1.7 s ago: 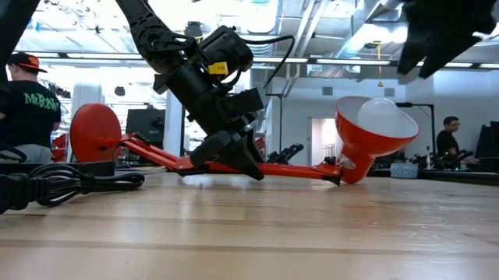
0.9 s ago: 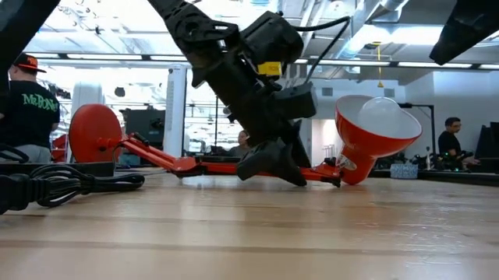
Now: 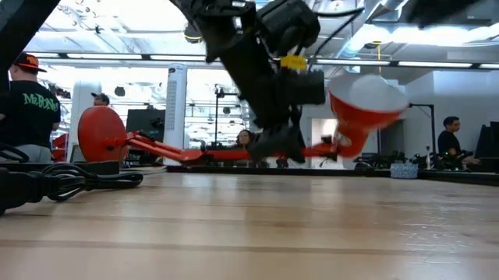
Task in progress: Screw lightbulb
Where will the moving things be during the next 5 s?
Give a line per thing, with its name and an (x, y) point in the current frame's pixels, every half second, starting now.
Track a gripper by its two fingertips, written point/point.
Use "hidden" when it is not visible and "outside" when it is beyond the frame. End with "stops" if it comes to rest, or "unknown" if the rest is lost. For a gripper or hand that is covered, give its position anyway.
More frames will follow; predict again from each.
red desk lamp: (246, 134) (223, 100) (236, 92) (273, 101) (294, 105) (294, 105) (294, 105) (294, 105) (294, 105) (297, 107) (324, 107)
bundled black power cord: (61, 184) (61, 183) (91, 180) (142, 175) (162, 173) (162, 173) (162, 173) (163, 173) (163, 173) (164, 173) (168, 173)
left gripper: (302, 163)/(303, 156) (303, 83)/(304, 76) outside outside outside outside outside outside outside outside outside
right gripper: (407, 20)/(418, 26) outside outside (364, 10)/(368, 14) (360, 5)/(364, 9) outside outside outside outside outside outside

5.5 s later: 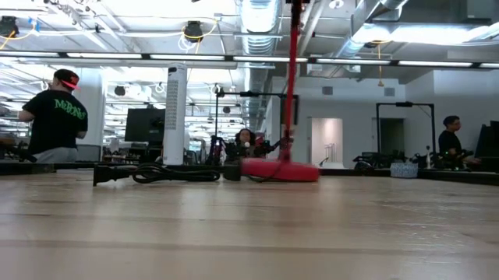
red desk lamp: (286, 109) (283, 109) (302, 110) (317, 110) (317, 110) (317, 110) (318, 110) (319, 109) (318, 108) (309, 106) (293, 103)
left gripper: outside outside (235, 54)/(238, 51) (266, 84)/(267, 81) (305, 110)/(305, 105) (323, 91)/(318, 86) (335, 74)/(328, 73) (337, 74)/(331, 72) (336, 77)/(331, 75) (327, 86)/(322, 84) (314, 93)/(310, 90)

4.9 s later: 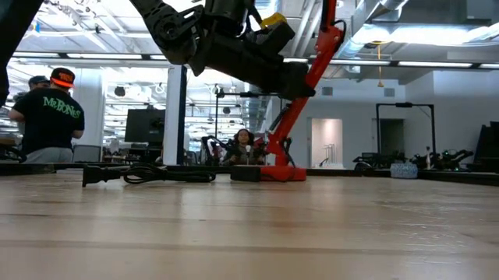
left gripper: (314, 93)/(310, 90) (311, 94)/(307, 91) (308, 98)/(300, 97) (291, 90)/(288, 88) (255, 104)/(255, 101) (211, 132)/(212, 128) (189, 157)/(191, 151) (175, 175)/(179, 169) (170, 177)/(174, 173) (173, 178)/(176, 174) (164, 176)/(168, 173)

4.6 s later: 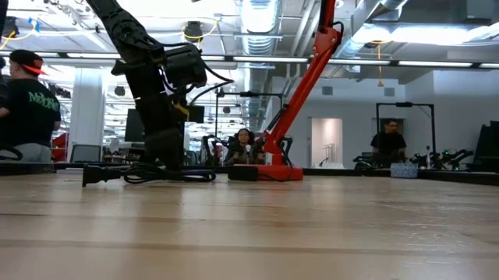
left gripper: (175, 177)/(178, 174) (160, 175)/(164, 172) (146, 173)/(151, 171) (172, 127)/(170, 127) (219, 88)/(212, 90) (243, 78)/(236, 81) (252, 71)/(245, 75) (258, 57)/(252, 61) (279, 2)/(273, 5) (282, 16)/(280, 24) (291, 53)/(287, 57)
right gripper: outside outside outside outside outside outside (381, 7)/(386, 11) (369, 12)/(376, 16) (369, 1)/(373, 2) outside outside

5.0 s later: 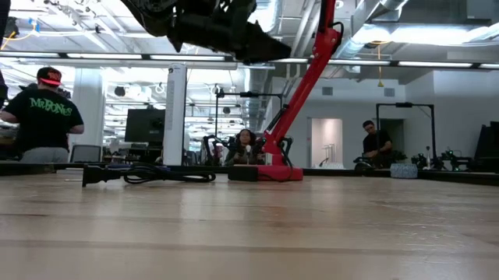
left gripper: (291, 51)/(287, 55) (296, 82)/(292, 84) (303, 89)/(298, 90) (308, 89)/(303, 90) (309, 89)/(304, 89) (312, 83)/(307, 83) (306, 77)/(302, 79) (305, 76)/(301, 79) (308, 73)/(303, 76) stops
right gripper: outside outside outside outside outside outside outside outside (345, 2)/(352, 8) (330, 5)/(341, 9) outside

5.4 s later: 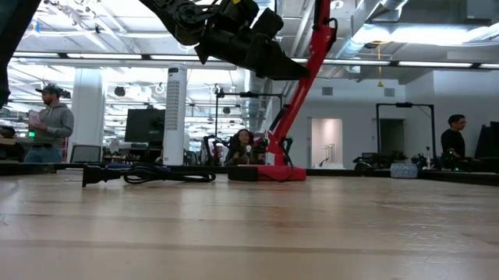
red desk lamp: (293, 102) (292, 101) (306, 103) (306, 103) (306, 103) (293, 102) (262, 104) (229, 102) (192, 95) (189, 98) (236, 117)
bundled black power cord: (166, 173) (166, 173) (168, 173) (168, 173) (168, 173) (168, 173) (121, 175) (81, 177) (62, 177) (49, 177) (45, 177)
left gripper: (310, 74)/(305, 76) (310, 73)/(305, 76) (307, 74)/(302, 74) (317, 71)/(311, 71) (329, 82)/(323, 82) (323, 84)/(318, 82) (295, 88)/(291, 85) (264, 89)/(261, 84) (225, 94)/(226, 88) (200, 114)/(202, 107) (194, 155)/(197, 148)

